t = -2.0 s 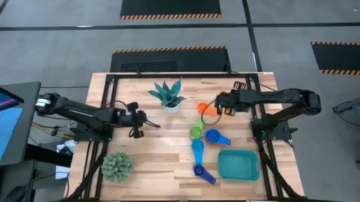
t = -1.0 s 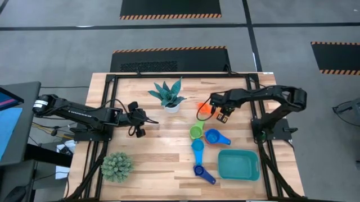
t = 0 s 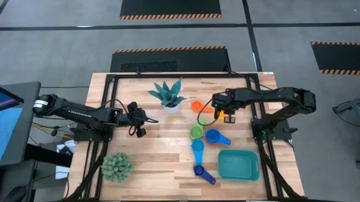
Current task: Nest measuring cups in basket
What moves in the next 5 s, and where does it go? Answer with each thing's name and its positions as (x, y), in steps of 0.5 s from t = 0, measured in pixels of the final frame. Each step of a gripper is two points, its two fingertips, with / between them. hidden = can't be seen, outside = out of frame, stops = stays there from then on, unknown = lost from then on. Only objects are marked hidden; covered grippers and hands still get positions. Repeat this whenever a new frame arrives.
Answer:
yellow measuring cup: (220, 111) hidden (219, 107) (219, 107) hidden (222, 118) (220, 129) (218, 135) stops
robot's right gripper: (226, 110)/(226, 106) (226, 120)/(225, 116) (225, 119)/(224, 115) (223, 119)/(223, 118) (217, 113)/(218, 113) (214, 128)/(215, 128) (209, 137)/(210, 136) (207, 138)/(208, 137) (207, 138)/(212, 137) (206, 135)/(211, 131) (207, 138)/(210, 135)

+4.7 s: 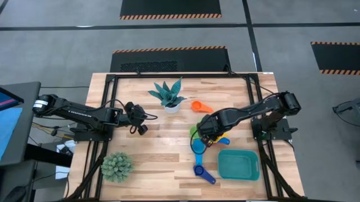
robot's right gripper: (211, 136)/(215, 132) (209, 137)/(211, 135) (224, 123)/(226, 120) (226, 126)/(226, 125) (226, 136)/(226, 135) (227, 133)/(227, 132) (226, 139)/(226, 139) (226, 133)/(227, 133) (199, 121)/(200, 120) (195, 122)/(195, 121) (197, 126)/(197, 124)

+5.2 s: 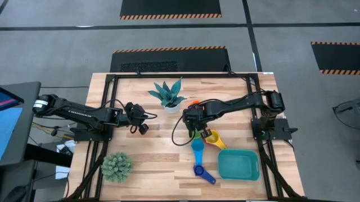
green measuring cup: (197, 128) (197, 129) (199, 127) (201, 124) (209, 128) (214, 135) (216, 138) stops
robot's right gripper: (196, 126)/(195, 122) (194, 129)/(191, 122) (193, 132)/(191, 128) (188, 122)/(188, 121) (202, 122)/(202, 122) (212, 128)/(213, 128) (215, 131)/(215, 131) (216, 133)/(216, 133) (217, 134)/(218, 133) (214, 134)/(220, 131) (210, 118)/(216, 112)

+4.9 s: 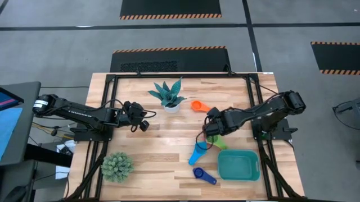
orange measuring cup: (201, 107) (201, 107) (201, 108) (201, 109) (199, 113) (195, 124) (191, 130) (187, 133) stops
robot's right gripper: (212, 121)/(219, 116) (200, 122)/(202, 114) (194, 111)/(196, 105) (192, 111)/(194, 106) (190, 115)/(191, 111) (185, 127)/(185, 126) (180, 134)/(180, 131) (182, 137)/(182, 133) (188, 138)/(187, 130) (196, 148)/(194, 142) (186, 152)/(185, 147)

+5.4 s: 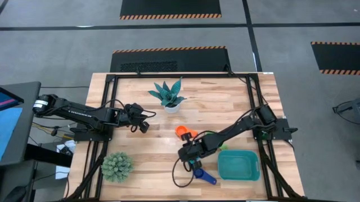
light blue measuring cup: (199, 154) (202, 156) (205, 157) (205, 157) (205, 157) (205, 157) (205, 157) (204, 158) (201, 156) (204, 144) (219, 134)
robot's right gripper: (184, 154)/(183, 151) (193, 155)/(192, 152) (184, 148)/(185, 144) (195, 154)/(196, 150) (197, 155)/(201, 148) (197, 155)/(203, 149) (196, 158)/(201, 152) (197, 160)/(200, 155) (192, 159)/(192, 158) (203, 140)/(203, 140) (219, 133)/(219, 133)

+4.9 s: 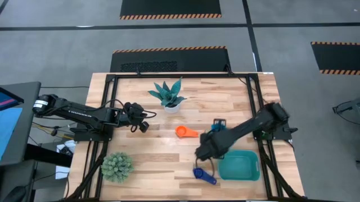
orange measuring cup: (186, 132) (186, 132) (186, 132) (186, 132) (186, 132) hidden hidden hidden (185, 134) (201, 134) (219, 131)
robot's left gripper: (147, 115)/(147, 115) (147, 114)/(147, 114) (146, 114)/(146, 114) (146, 114)/(146, 114) (146, 114)/(146, 114) (146, 114)/(146, 114) (146, 114)/(146, 114) (147, 117)/(147, 117) (155, 118)/(155, 118) (160, 126)/(160, 126) (166, 125)/(166, 125)
robot's right gripper: (218, 135)/(218, 135) (216, 135)/(216, 135) (210, 139)/(210, 138) (209, 142)/(210, 139) (203, 142)/(205, 135) (178, 142)/(177, 135) (178, 138)/(178, 133) (182, 140)/(182, 136) (179, 142)/(179, 142) (196, 137)/(196, 137) (214, 134)/(214, 134)

